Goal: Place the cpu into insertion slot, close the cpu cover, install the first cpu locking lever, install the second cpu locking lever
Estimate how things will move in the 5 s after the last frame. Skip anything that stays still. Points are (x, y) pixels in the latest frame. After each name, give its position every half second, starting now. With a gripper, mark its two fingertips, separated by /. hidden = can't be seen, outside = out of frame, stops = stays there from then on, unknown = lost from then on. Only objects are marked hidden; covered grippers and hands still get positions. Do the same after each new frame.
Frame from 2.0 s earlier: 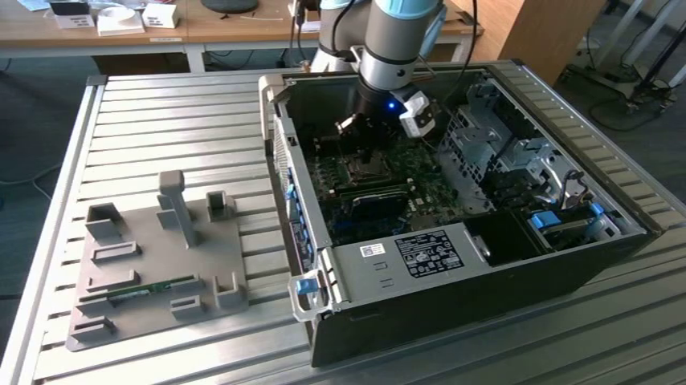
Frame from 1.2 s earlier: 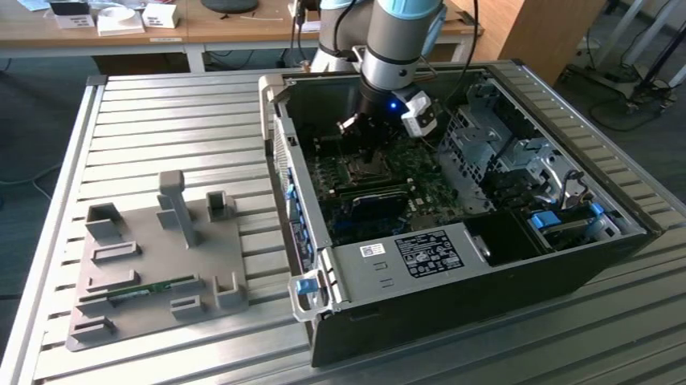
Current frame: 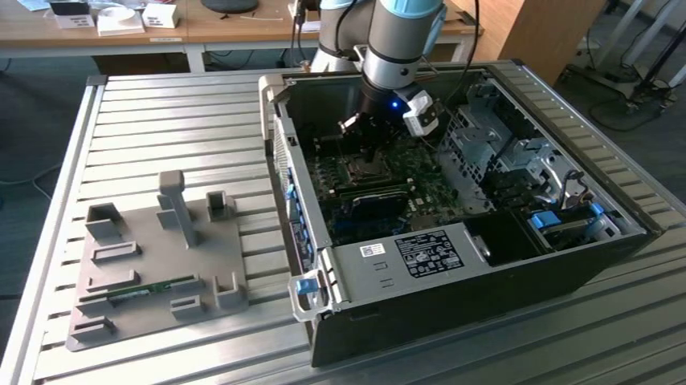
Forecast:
gripper: (369, 157)/(369, 157) (369, 157)/(369, 157) (370, 156)/(369, 156) (370, 154)/(370, 154) (370, 153)/(370, 153) (371, 151)/(371, 151) (371, 150)/(371, 150) (371, 150)/(371, 150) (368, 150)/(368, 150) (361, 151)/(361, 151) (356, 152)/(356, 152)

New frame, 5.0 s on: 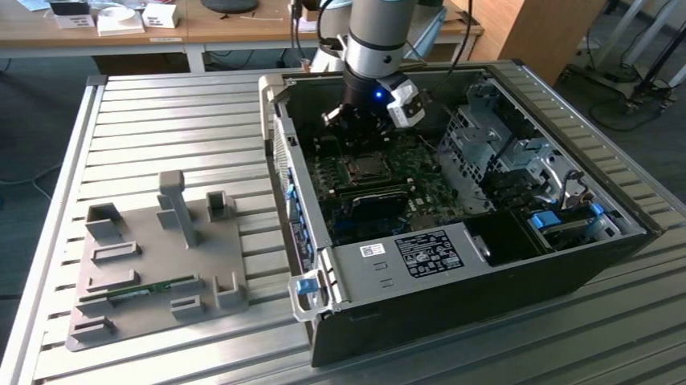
gripper: (356, 152)/(356, 152) (353, 152)/(353, 153) (353, 153)/(353, 153) (353, 152)/(353, 152) (353, 150)/(353, 150) (353, 150)/(353, 150) (353, 150)/(352, 150) (349, 151)/(349, 151) (345, 151)/(345, 152) stops

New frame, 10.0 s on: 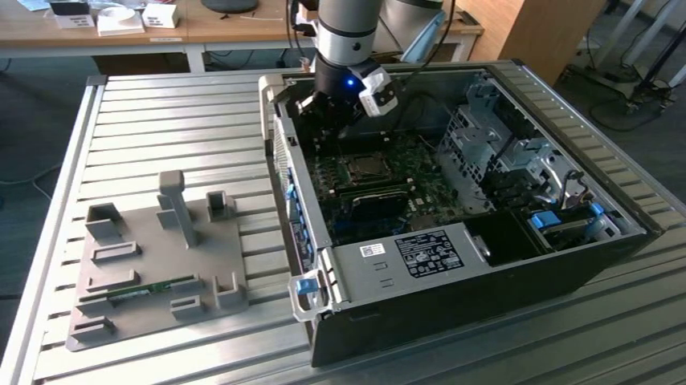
metal CPU locking lever: (331, 145) (331, 145) (331, 145) (331, 145) (331, 145) (331, 145) (332, 145) (336, 142) (343, 139) (347, 141) (352, 143)
gripper: (334, 141)/(334, 141) (334, 141)/(334, 141) (333, 141)/(333, 141) (333, 141)/(332, 141) (332, 139)/(332, 139) (331, 137)/(331, 137) (331, 136)/(331, 136) (334, 136)/(333, 136) (339, 135)/(339, 135) (344, 134)/(344, 134) (348, 134)/(348, 134)

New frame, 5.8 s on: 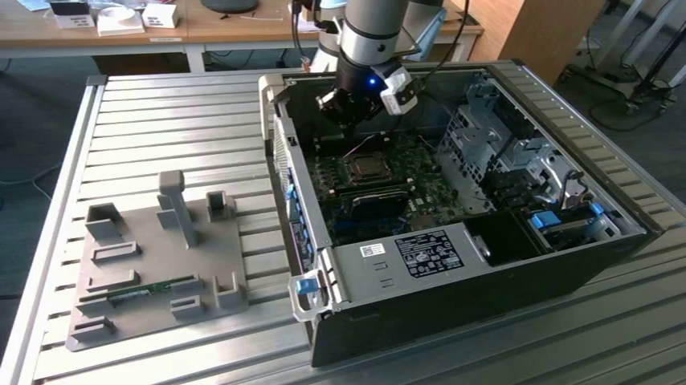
gripper: (350, 134)/(350, 134) (355, 134)/(355, 134) (358, 135)/(357, 135) (359, 137)/(359, 137) (360, 137)/(360, 137) stops

